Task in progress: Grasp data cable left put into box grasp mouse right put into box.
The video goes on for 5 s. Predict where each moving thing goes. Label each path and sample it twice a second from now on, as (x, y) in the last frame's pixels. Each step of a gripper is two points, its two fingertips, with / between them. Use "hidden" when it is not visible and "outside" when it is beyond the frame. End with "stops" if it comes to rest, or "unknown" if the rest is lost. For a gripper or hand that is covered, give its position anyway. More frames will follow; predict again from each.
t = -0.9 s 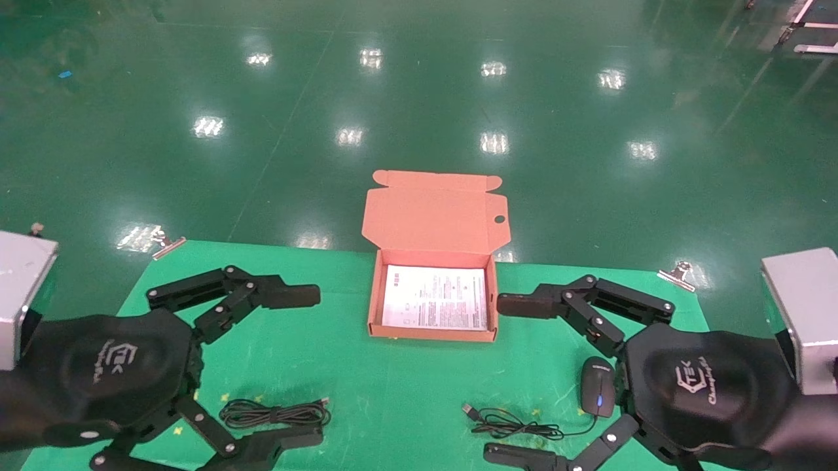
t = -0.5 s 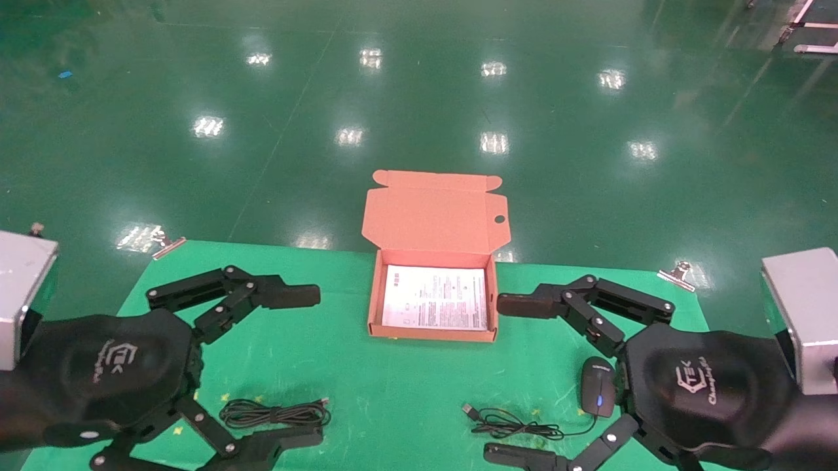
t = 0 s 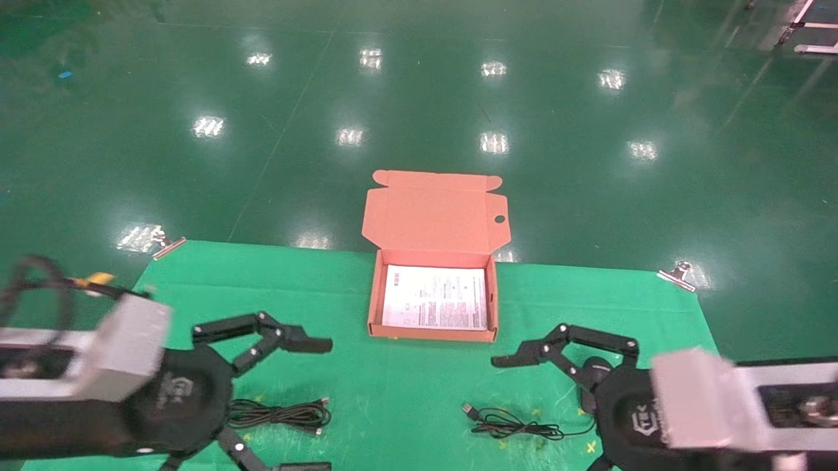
coiled black data cable: (275, 415) (275, 415) (275, 415) (275, 415) (275, 415) (275, 415) (275, 415) (276, 413) (280, 332) (284, 232) (312, 153)
black wired mouse: (597, 387) (597, 387) (597, 387) (597, 387) (597, 387) (597, 387) (597, 387) (597, 387) (544, 313) (477, 221) (456, 187)
robot's left gripper: (322, 451)/(325, 354) (305, 468)/(316, 389) (275, 462)/(291, 398) (272, 449)/(283, 392) (278, 447)/(281, 395) (279, 442)/(280, 395) (282, 434)/(283, 404) (284, 425)/(284, 414) (268, 380)/(269, 375) (285, 243)/(285, 238) (307, 172)/(306, 167)
robot's right gripper: outside/(504, 379) (551, 468)/(525, 391) (572, 453)/(541, 392) (561, 453)/(538, 396) (546, 459)/(530, 405) (547, 449)/(534, 400) (541, 442)/(533, 411) (537, 433)/(534, 420) (550, 358)/(549, 354) (490, 177)/(490, 174) (436, 111)/(437, 108)

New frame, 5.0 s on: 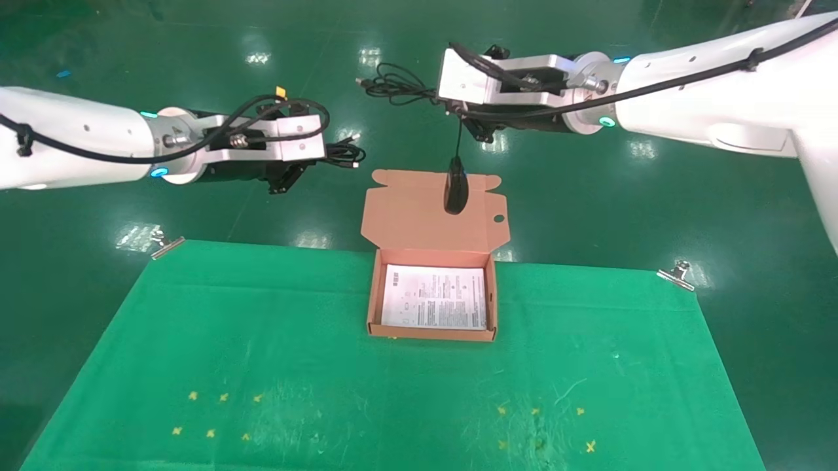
coiled black data cable: (312, 153) (269, 199) (245, 219) (240, 222) (270, 229) (347, 247) (405, 266) (428, 277) stops
black wired mouse: (456, 187) (433, 226) (411, 269) (406, 302) (417, 313) stops
robot's left gripper: (307, 172)/(306, 167) (264, 215)/(263, 211) (238, 230)/(237, 226) (237, 231)/(237, 226) (270, 237)/(270, 232) (377, 257)/(377, 252) (425, 281)/(425, 277) (432, 287)/(432, 281) (412, 261)/(410, 247) (394, 244)/(390, 210) (393, 289)/(380, 240)
robot's right gripper: (436, 111)/(437, 108) (413, 167)/(413, 164) (393, 230)/(393, 227) (419, 265)/(420, 262) (432, 270)/(434, 265) (509, 257)/(517, 235) (570, 263)/(587, 220) (575, 265)/(593, 217) (567, 236)/(586, 186) (554, 216)/(570, 162) (519, 272)/(539, 220)

